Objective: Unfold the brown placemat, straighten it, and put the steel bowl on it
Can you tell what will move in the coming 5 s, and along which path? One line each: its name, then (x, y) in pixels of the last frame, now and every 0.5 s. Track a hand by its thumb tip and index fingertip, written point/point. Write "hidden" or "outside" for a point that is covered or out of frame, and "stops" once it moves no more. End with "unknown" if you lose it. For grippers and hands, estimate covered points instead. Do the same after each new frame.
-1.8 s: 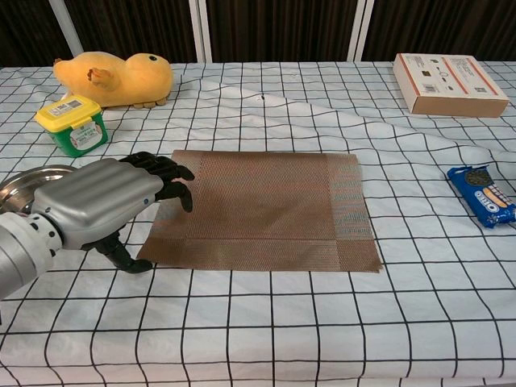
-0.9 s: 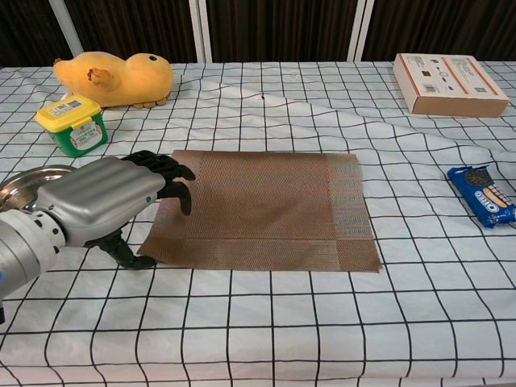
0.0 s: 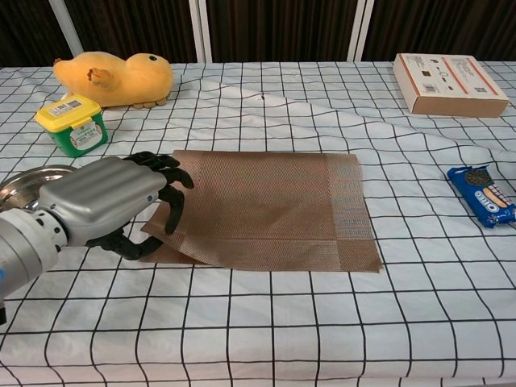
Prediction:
brown placemat: (262, 210) (262, 211) (245, 228) (235, 243) (232, 214) (229, 192) (227, 193) (227, 206) stops
left robot hand: (160, 240)/(169, 233) (160, 235)/(165, 233) (132, 243)/(138, 241) (120, 258)/(126, 256) (129, 159)/(131, 151) (139, 86)/(136, 74) (138, 71)/(127, 41) (106, 79)/(90, 10) outside outside outside

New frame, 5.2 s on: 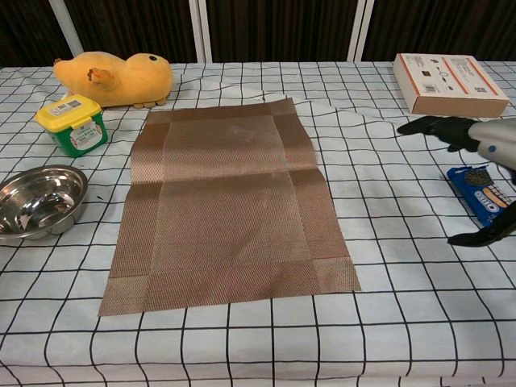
brown placemat: (227, 206) (227, 206) (227, 206) (227, 206) (227, 206) (225, 202) (224, 201) (222, 199) (222, 199) (227, 204) (251, 211)
right robot hand: (450, 240)/(399, 131) (397, 273)/(345, 163) (364, 296)/(316, 190) (342, 302)/(300, 202) (334, 299)/(297, 203) (325, 280)/(293, 194) (321, 267)/(302, 224) (316, 252)/(309, 239) (318, 245)/(314, 241) (329, 243)/(322, 237) (370, 225)/(363, 222)

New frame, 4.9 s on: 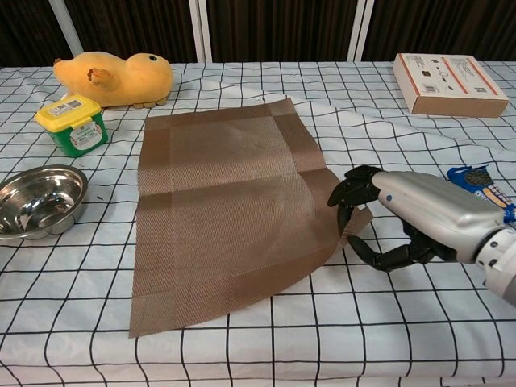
brown placemat: (236, 212) (311, 207) (359, 196) (375, 181) (379, 184) stops
left robot hand: outside outside outside outside outside outside outside (73, 129)/(110, 29) (152, 165)/(191, 87) (163, 176)/(200, 103) (183, 183)/(220, 114)
right robot hand: (350, 239)/(343, 235) (449, 169)/(443, 172) (482, 119)/(478, 124) (484, 95)/(481, 100) (511, 102)/(476, 60) outside outside outside outside outside outside

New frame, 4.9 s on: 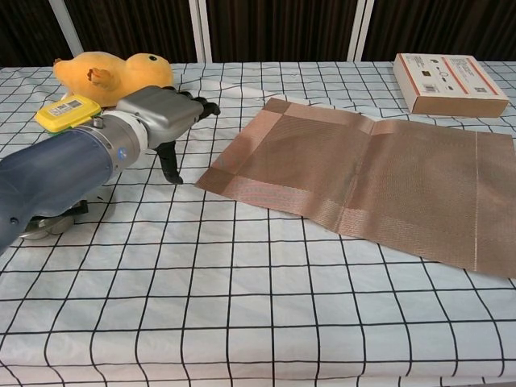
brown placemat: (379, 184) (379, 184) (382, 183) (385, 181) (387, 180) (389, 179) (390, 179) (390, 179) (389, 179) (381, 183) (363, 194)
left robot hand: (181, 182)/(218, 113) (192, 189)/(230, 121) (201, 185)/(239, 125) (206, 183)/(241, 132) (214, 177)/(244, 136) (216, 173)/(233, 153) (219, 170)/(224, 166) (219, 167)/(222, 164) (216, 162)/(220, 160) (205, 164)/(209, 162) (193, 203)/(197, 202)

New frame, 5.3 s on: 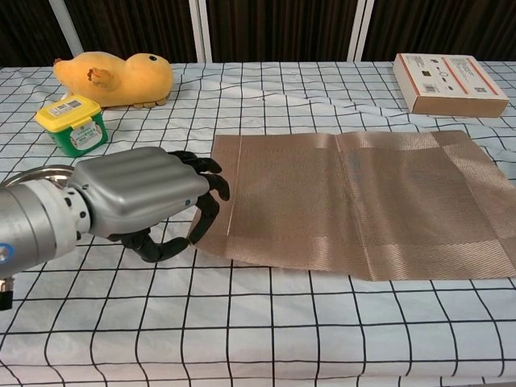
brown placemat: (357, 203) (340, 221) (323, 231) (316, 234) stops
steel bowl: (36, 202) (36, 202) (36, 202) (36, 202) (36, 202) (36, 202) (36, 202) (38, 198) (60, 192) (93, 173) (202, 133)
left robot hand: (187, 242)/(192, 241) (171, 286)/(176, 285) (139, 290)/(143, 291) (122, 302)/(143, 287) (91, 309)/(167, 235) (21, 244)/(61, 184) (5, 244)/(5, 208) (28, 237)/(32, 221) (43, 224)/(46, 216) (69, 196)/(71, 190) (173, 155)/(177, 148)

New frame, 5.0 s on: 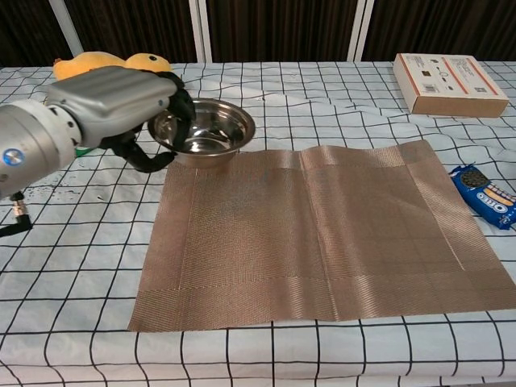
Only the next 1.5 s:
steel bowl: (202, 133) (282, 169) (289, 188) (289, 188)
left robot hand: (173, 155)/(177, 148) (251, 195)/(257, 185) (252, 234)/(276, 195) (231, 219)/(282, 138)

